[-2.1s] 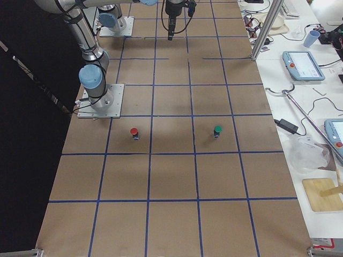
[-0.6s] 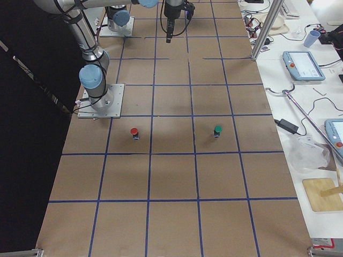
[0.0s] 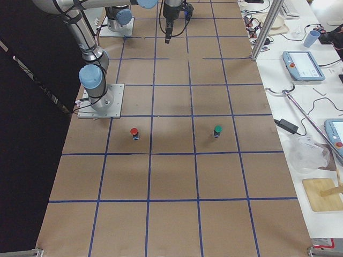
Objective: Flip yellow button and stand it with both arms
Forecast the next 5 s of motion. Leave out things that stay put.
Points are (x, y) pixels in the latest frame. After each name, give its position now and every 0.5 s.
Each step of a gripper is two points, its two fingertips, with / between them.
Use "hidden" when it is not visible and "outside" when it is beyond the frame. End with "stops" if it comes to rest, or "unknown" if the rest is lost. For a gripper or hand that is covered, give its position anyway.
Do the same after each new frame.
robot's left gripper: outside outside/(171, 2) (177, 1)/(172, 5) (176, 3)/(172, 6) (174, 5)/(172, 8) (176, 4)/(174, 5) outside outside outside outside outside
robot's right gripper: (168, 32)/(167, 43) (167, 33)/(166, 44) (166, 33)/(165, 44) (165, 34)/(164, 44) (165, 34)/(164, 45) (165, 34)/(164, 45) (164, 30)/(163, 41) (168, 31)/(165, 42) (182, 26)/(173, 38) (195, 11)/(180, 19) (197, 1)/(180, 5)

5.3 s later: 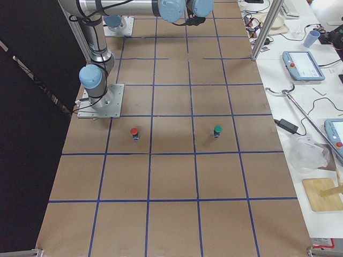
robot's right gripper: outside outside outside outside outside outside outside outside outside outside (197, 13)/(191, 16)

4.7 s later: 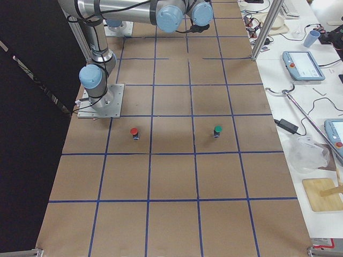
yellow push button: hidden hidden hidden (187, 82) (187, 111) (185, 121) (182, 127) (181, 130) stops
robot's right gripper: (197, 2)/(190, 3) (195, 23)/(189, 26) (187, 49)/(185, 55) (190, 78)/(191, 84) (189, 107)/(191, 113) (186, 121)/(188, 126) (184, 126)/(185, 132) (181, 126)/(182, 131) (181, 125)/(182, 131) (181, 124)/(182, 133) (179, 122)/(181, 133)

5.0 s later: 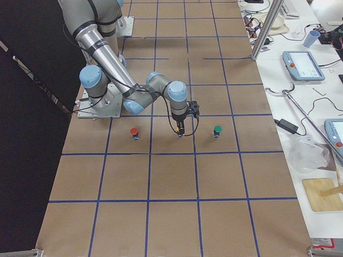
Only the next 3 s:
robot's right gripper: (179, 122)/(181, 133) (177, 112)/(178, 126) (185, 85)/(185, 99) (185, 46)/(185, 58) (175, 35)/(175, 46) (171, 33)/(172, 44) (170, 33)/(171, 43)

